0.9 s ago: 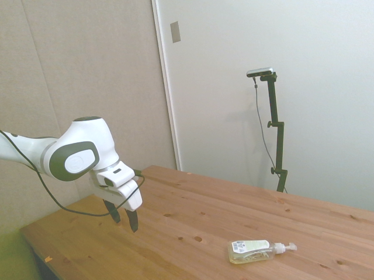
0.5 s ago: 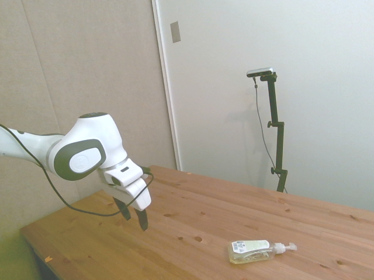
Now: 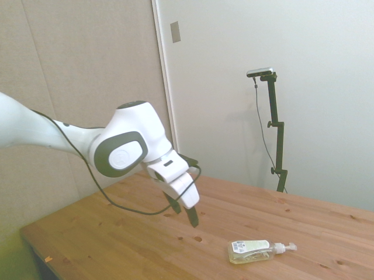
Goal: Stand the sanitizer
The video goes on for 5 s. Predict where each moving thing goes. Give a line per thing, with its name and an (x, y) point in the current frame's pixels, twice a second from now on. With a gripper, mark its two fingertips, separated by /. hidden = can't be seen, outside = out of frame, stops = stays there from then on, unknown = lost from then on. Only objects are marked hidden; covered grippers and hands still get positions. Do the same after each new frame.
clear sanitizer pump bottle: (258, 251) (258, 251) (258, 251) (258, 251) (258, 251) (258, 251) (259, 251) (258, 246) (249, 230) (237, 210) (228, 201)
gripper: (189, 221)/(174, 210) (220, 224)/(206, 211) (270, 238)/(256, 221) (294, 249)/(280, 231) (296, 258)/(282, 239) (294, 260)/(281, 241) (297, 257)/(289, 246) (292, 245)/(290, 242) (275, 213)/(275, 212) (249, 183)/(249, 183) (233, 175)/(232, 175)

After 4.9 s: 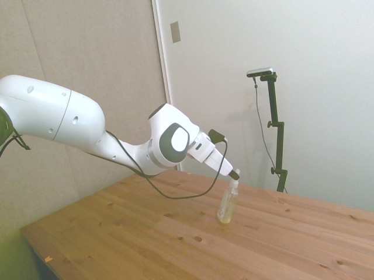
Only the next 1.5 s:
clear sanitizer pump bottle: (229, 201) (225, 201) (220, 201) (217, 201)
gripper: (235, 176)/(235, 175) (224, 175)/(224, 175) (217, 176)/(217, 176) (215, 179)/(212, 176)

